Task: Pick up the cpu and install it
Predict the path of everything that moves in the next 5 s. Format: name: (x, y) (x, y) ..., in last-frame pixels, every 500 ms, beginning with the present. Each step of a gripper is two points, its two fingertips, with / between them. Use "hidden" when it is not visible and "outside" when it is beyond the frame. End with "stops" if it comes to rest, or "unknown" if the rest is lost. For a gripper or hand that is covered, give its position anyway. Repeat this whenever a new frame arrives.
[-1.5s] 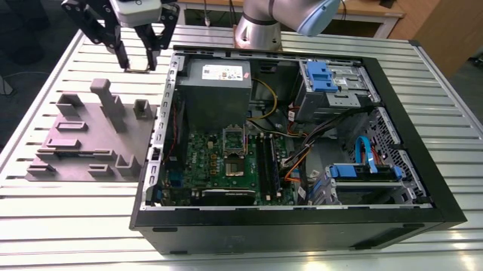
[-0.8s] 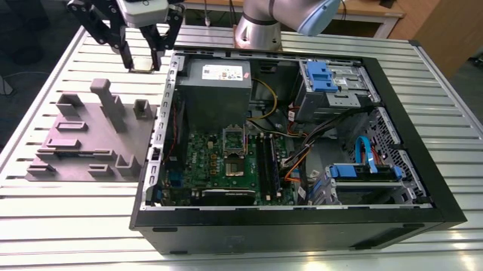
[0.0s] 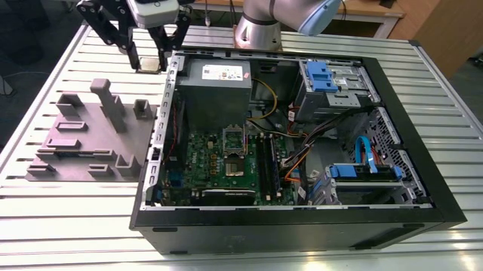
square silver CPU chip: (149, 66) (152, 67) (156, 69) (159, 70) (160, 70) (161, 70) (162, 70) (164, 70) (166, 70) (168, 70) (171, 71)
gripper: (162, 70)/(138, 68) (163, 73)/(138, 71) (168, 74)/(143, 73) (173, 75)/(148, 73) (174, 75)/(149, 73) (174, 75)/(149, 73) (175, 75)/(151, 73) (177, 75)/(152, 73) (180, 75)/(155, 73) (182, 75)/(157, 73) (184, 75)/(160, 73)

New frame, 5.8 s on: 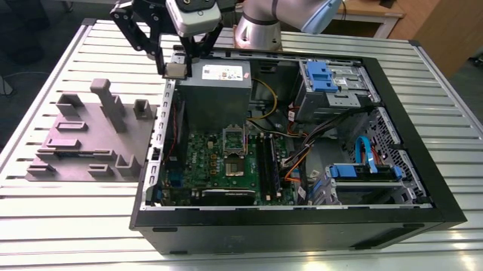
square silver CPU chip: (175, 71) (178, 71) (181, 71) (185, 71) (188, 72) (193, 72) (197, 72) (201, 72) (203, 74) (205, 76) (214, 78)
gripper: (188, 75)/(164, 73) (190, 75)/(166, 74) (193, 75)/(169, 74) (196, 75)/(172, 74) (200, 75)/(176, 74) (204, 75)/(180, 74) (209, 76)/(185, 74) (214, 76)/(190, 74) (216, 76)/(192, 75) (216, 80)/(192, 79) (224, 82)/(200, 80)

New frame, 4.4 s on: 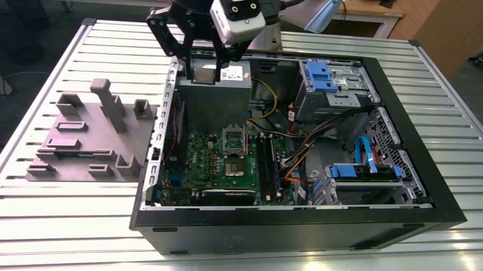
square silver CPU chip: (204, 76) (212, 77) (221, 79) (234, 80) (245, 81) (256, 82) (264, 82) (265, 82) (263, 85) (261, 91) (259, 96)
gripper: (216, 80)/(192, 78) (222, 82)/(197, 80) (235, 82)/(211, 81) (247, 83)/(223, 82) (258, 84)/(235, 83) (269, 85)/(246, 83) (277, 85)/(253, 84) (277, 85)/(254, 84) (277, 88)/(253, 87) (274, 97)/(251, 96) (269, 101)/(246, 100)

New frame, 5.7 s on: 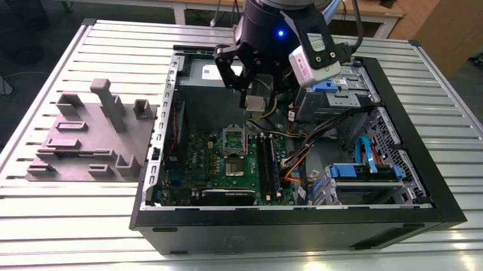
square silver CPU chip: (255, 104) (253, 109) (250, 113) (248, 118) (245, 123) (244, 127) (244, 131) (243, 135) (243, 138) (242, 140) (241, 143)
gripper: (267, 107)/(244, 106) (267, 111)/(244, 110) (266, 115)/(243, 114) (258, 118)/(236, 118) (257, 125)/(235, 125) (256, 130)/(234, 130) (256, 133)/(234, 133) (255, 139)/(234, 138) (254, 142)/(234, 141) (254, 143)/(233, 143) (252, 146)/(231, 146)

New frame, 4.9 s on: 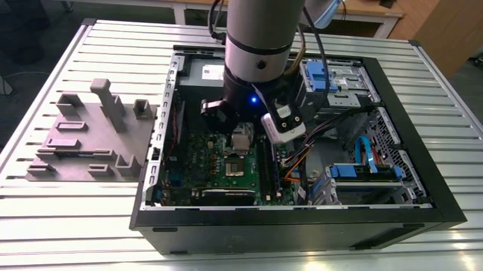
square silver CPU chip: (241, 142) (240, 145) (240, 149) (239, 152) (238, 155) (238, 157) (237, 159) (236, 161) (236, 164) stops
gripper: (252, 145)/(232, 145) (251, 149)/(231, 149) (251, 152)/(231, 152) (251, 155)/(231, 155) (250, 157)/(231, 157) (249, 161)/(230, 161) (248, 164)/(229, 164) (248, 166)/(229, 166) (247, 167)/(228, 167) stops

